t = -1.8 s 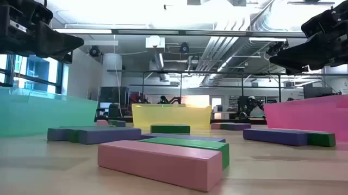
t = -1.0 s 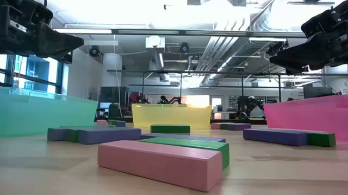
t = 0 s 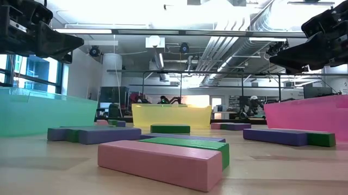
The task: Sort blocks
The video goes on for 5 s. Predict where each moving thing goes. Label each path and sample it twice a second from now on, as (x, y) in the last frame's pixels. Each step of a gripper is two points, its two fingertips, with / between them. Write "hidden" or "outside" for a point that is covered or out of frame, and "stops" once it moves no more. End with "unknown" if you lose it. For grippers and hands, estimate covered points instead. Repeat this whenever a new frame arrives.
purple block: (275, 137) (275, 137) (275, 137) (275, 137) (275, 137) (278, 137) (286, 137) (286, 98) (287, 53) hidden hidden
robot's left gripper: (84, 42)/(84, 42) (84, 42)/(84, 42) (84, 40)/(84, 40) (84, 32)/(84, 32) (84, 32)/(84, 32) (85, 33)/(84, 33) (86, 37)/(86, 37) (86, 37)/(86, 37) (86, 37)/(86, 37) (87, 37)/(87, 37) (87, 34)/(87, 34)
robot's right gripper: (276, 58)/(269, 62) (276, 23)/(269, 34) outside (291, 1)/(278, 17) (262, 63)/(254, 77) (250, 128)/(252, 121) (255, 148)/(257, 142) (237, 112)/(238, 112) (266, 50)/(267, 52) (299, 112)/(303, 113) (300, 118)/(311, 118)

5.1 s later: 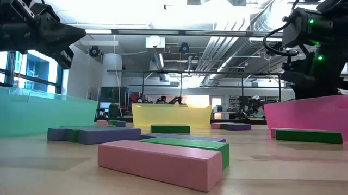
pink block: (160, 164) (160, 164) (160, 164) (160, 164) (160, 164) (160, 164) (161, 163) (140, 101) (111, 17) hidden hidden
green block: (184, 152) (184, 152) (184, 152) (184, 152) (184, 152) (184, 152) (192, 154) (198, 153) stops
robot's left gripper: (86, 33)/(86, 33) (82, 6)/(82, 6) (100, 3)/(100, 3) outside (118, 86)/(97, 83) (134, 143)/(96, 154) (149, 154)/(118, 170) (104, 134)/(91, 135) (90, 35)/(91, 33) (23, 96)/(26, 97) (2, 101)/(9, 105)
robot's right gripper: (296, 116)/(308, 117) (254, 42)/(260, 47) (239, 16)/(240, 23) (236, 33)/(238, 38) (242, 32)/(239, 39) (244, 32)/(240, 40) (245, 32)/(241, 40) (245, 34)/(241, 42) (246, 36)/(242, 43) (248, 41)/(244, 48) (248, 41)/(244, 48)

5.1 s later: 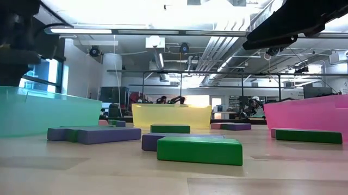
green block: (170, 128) (170, 128) (170, 128) (170, 128) (170, 128) (170, 128) (170, 128) (170, 128) (168, 127) (168, 127) (174, 95)
robot's left gripper: (2, 98)/(10, 102) (99, 46)/(103, 37) (167, 53)/(173, 48) (169, 98)/(177, 95) (151, 120)/(156, 121) (158, 114)/(163, 114) (157, 116)/(162, 117) (156, 120)/(163, 122) (157, 116)/(164, 118) (161, 131)/(166, 133) (169, 106)/(172, 105)
robot's right gripper: (248, 41)/(244, 48) (239, 59)/(237, 63) (237, 82)/(235, 83) (251, 61)/(247, 66) stops

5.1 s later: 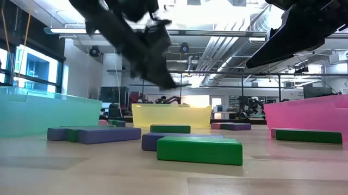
green block: (175, 87) (162, 79) hidden hidden hidden hidden hidden hidden hidden hidden hidden
purple block: (239, 127) (239, 127) (239, 127) (239, 127) (239, 127) (239, 127) (236, 127) (236, 128) (237, 116) (238, 95) (284, 86)
robot's left gripper: (171, 85)/(174, 85) (164, 83)/(167, 83) (160, 119)/(163, 119) (161, 86)/(168, 85) (171, 50)/(177, 45) (167, 37)/(173, 27) (167, 39)/(172, 30) (166, 41)/(172, 31) (165, 41)/(171, 32) stops
robot's right gripper: (252, 63)/(247, 67) (249, 60)/(245, 64) (249, 60)/(245, 65) (249, 60)/(245, 65) (250, 63)/(247, 68) (237, 99)/(238, 99) (236, 125)/(238, 124) (227, 111)/(223, 113) (231, 135)/(225, 132) (220, 102)/(219, 102) (286, 80)/(287, 80)

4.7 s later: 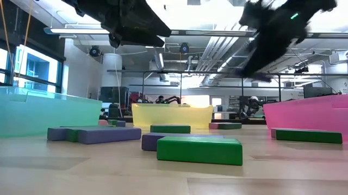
purple block: (251, 76) (306, 92) hidden hidden hidden hidden hidden hidden hidden hidden hidden
robot's right gripper: (241, 77)/(240, 77) (298, 95)/(300, 94) (307, 122)/(311, 120) (300, 115)/(305, 114) (297, 68)/(296, 72) outside outside outside outside outside outside

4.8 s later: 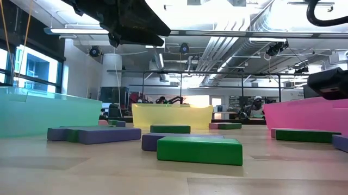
purple block: (343, 143) (339, 144) (336, 145) (333, 146) stops
pink block: hidden hidden hidden hidden (176, 8) (104, 58) hidden hidden hidden hidden hidden
robot's left gripper: (164, 42)/(169, 33) (176, 41)/(180, 34) outside outside outside (101, 58)/(104, 58) (63, 110)/(67, 111) (59, 107)/(67, 108) (118, 76)/(124, 71) (142, 89)/(146, 89) (141, 105)/(143, 105)
robot's right gripper: outside outside outside outside outside outside/(233, 11) (244, 7)/(236, 20) (246, 6)/(236, 20) (247, 8)/(237, 22) stops

